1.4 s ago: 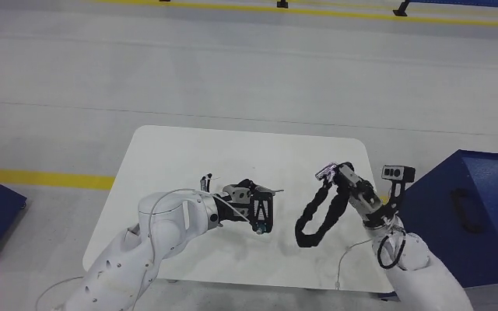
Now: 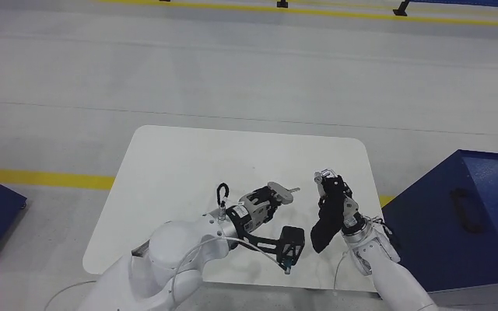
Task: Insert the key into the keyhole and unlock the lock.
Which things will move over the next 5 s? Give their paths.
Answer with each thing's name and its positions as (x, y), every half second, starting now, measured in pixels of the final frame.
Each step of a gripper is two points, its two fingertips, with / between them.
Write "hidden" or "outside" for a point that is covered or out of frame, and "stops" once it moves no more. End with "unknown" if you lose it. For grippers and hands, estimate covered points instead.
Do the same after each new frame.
black sleeved chain lock: (329, 211) (324, 213) (320, 216) (316, 218) (316, 218) (315, 219) stops
small silver key: (291, 191) (292, 193) (294, 195) (295, 196) (295, 196) (297, 197) (298, 197) (298, 197) (299, 196) (301, 194) (302, 191)
robot's left gripper: (289, 190)/(288, 190) (289, 194)/(289, 194) (294, 196)/(294, 196) (296, 195)/(296, 195) (294, 195)/(294, 195) (298, 198)/(298, 199) (298, 198)/(298, 198) (298, 197)/(298, 198) (300, 199)/(299, 199) (310, 190)/(288, 212) (304, 177)/(283, 210)
robot's right gripper: (320, 175)/(319, 176) (313, 181)/(312, 182) (313, 184)/(311, 184) (312, 184)/(311, 185) (313, 185)/(312, 185) (314, 187)/(313, 187) (314, 187)/(313, 187) (314, 187)/(313, 187) (311, 190)/(310, 190) (308, 192)/(307, 193) (301, 191)/(300, 192)

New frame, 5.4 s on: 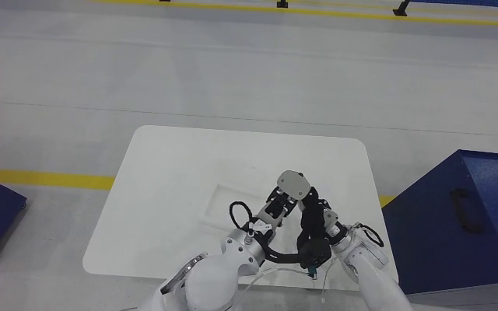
robot's left gripper: (302, 175)/(283, 209) (306, 171)/(309, 189) (311, 182)/(311, 183) (307, 179)/(307, 180) (305, 179)/(305, 179) (292, 173)/(292, 174) (294, 173)/(294, 174) (296, 175)/(296, 176) (294, 176)/(294, 177) (297, 177)/(297, 178) (296, 175)/(298, 185)
robot's right gripper: (298, 192)/(297, 193) (302, 189)/(301, 190) (302, 189)/(302, 189) (301, 190)/(300, 190) (302, 190)/(301, 191) (310, 184)/(309, 185) (308, 189)/(307, 189) (305, 194)/(304, 195) (312, 187)/(311, 188) (307, 194)/(306, 194) (312, 187)/(311, 187)

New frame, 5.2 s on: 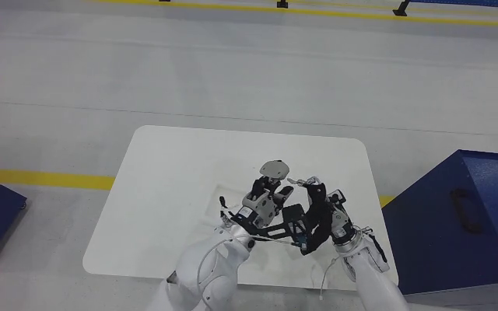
black sleeved chain lock: (316, 215) (315, 218) (315, 221) (318, 221) (323, 216) (328, 216) (334, 220) (335, 224) (329, 228) stops
small silver key: (294, 181) (291, 184) (292, 187) (294, 188) (300, 184) (306, 184) (313, 189) (315, 193) (312, 197) (310, 199) (307, 199)
robot's left gripper: (281, 160)/(293, 188) (284, 166)/(284, 167) (293, 174)/(293, 174) (297, 178)/(297, 178) (284, 165)/(289, 176) (258, 151)/(297, 203) (267, 168)/(306, 196) (296, 191)/(311, 184) (309, 196)/(313, 194) (309, 199)/(309, 199) (305, 200)/(305, 200)
robot's right gripper: (310, 187)/(309, 188) (307, 188)/(306, 189) (306, 194)/(305, 194) (306, 197)/(305, 198) (318, 187)/(317, 188) (330, 188)/(328, 188) (333, 189)/(332, 189) (339, 199)/(338, 199) (331, 201)/(329, 201) (329, 204)/(328, 204) (326, 201)/(324, 201)

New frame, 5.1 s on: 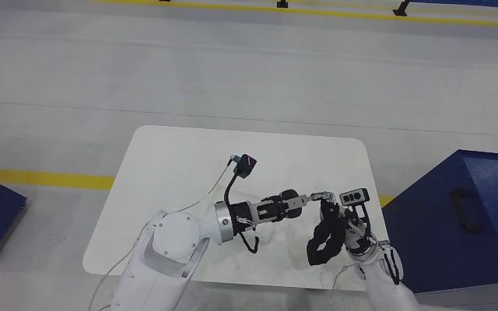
black sleeved chain lock: (327, 230) (327, 231) (333, 232) (339, 232) (343, 233) (349, 232) (345, 232) (343, 233) (344, 235) (346, 237) (348, 238)
robot's left gripper: (304, 200)/(304, 200) (300, 197)/(300, 197) (301, 201)/(302, 201) (303, 205)/(303, 205) (305, 212)/(306, 213) (305, 213)/(305, 213) (287, 198)/(311, 214) (288, 200)/(320, 199) (308, 200)/(316, 200) (312, 205)/(313, 205) (313, 212)/(313, 212)
robot's right gripper: (324, 201)/(323, 201) (322, 201)/(320, 201) (323, 202)/(322, 202) (326, 205)/(325, 206) (328, 204)/(327, 205) (334, 205)/(333, 206) (332, 205)/(331, 206) (329, 209)/(328, 210) stops

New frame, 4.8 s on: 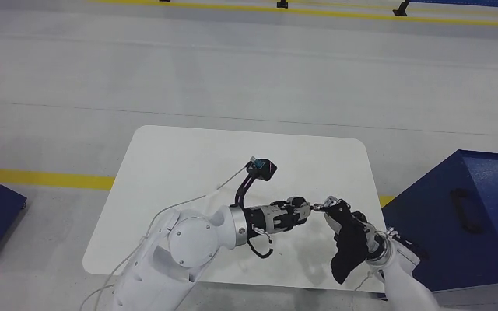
small silver key: (307, 207) (305, 205) (304, 201) (304, 201) (305, 204) (307, 211) (303, 209) (296, 204) (293, 205) (289, 207) (287, 207)
robot's left gripper: (312, 209)/(312, 209) (311, 210)/(312, 211) (302, 208)/(319, 217) (287, 205)/(326, 224) (284, 204)/(322, 218) (277, 203)/(311, 209) (291, 198)/(310, 204) (294, 199)/(300, 201) (298, 202)/(299, 202) (293, 206)/(293, 206) (289, 204)/(290, 204)
robot's right gripper: (331, 211)/(331, 212) (328, 211)/(327, 213) (330, 211)/(329, 212) (330, 211)/(329, 212) (326, 210)/(325, 211) (333, 224)/(332, 225) (322, 217)/(321, 218) (320, 212)/(319, 213) stops

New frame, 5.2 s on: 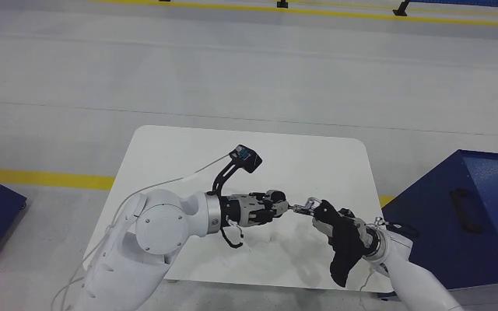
black sleeved chain lock: (341, 239) (342, 241) (344, 240) (347, 242) (351, 243) (360, 239) (331, 224) (318, 232) (315, 234) (313, 234) (310, 233)
small silver key: (286, 207) (286, 211) (284, 214) (286, 215) (294, 215) (330, 210) (339, 191) (331, 197) (324, 197) (318, 195) (311, 192)
robot's left gripper: (289, 203)/(289, 204) (289, 210)/(290, 211) (289, 215)/(290, 215) (291, 216)/(291, 217) (291, 212)/(294, 215) (268, 192)/(299, 222) (293, 226)/(323, 259) (291, 222)/(321, 254) (292, 225)/(322, 258) (294, 225)/(326, 258) (291, 217)/(324, 248)
robot's right gripper: (319, 214)/(318, 216) (317, 215)/(316, 216) (317, 213)/(317, 214) (321, 208)/(321, 209) (323, 223)/(323, 225) (338, 214)/(337, 215) (313, 204)/(313, 204) (301, 214)/(301, 214) (301, 203)/(305, 222) (349, 171)/(338, 192) (355, 175)/(341, 190)

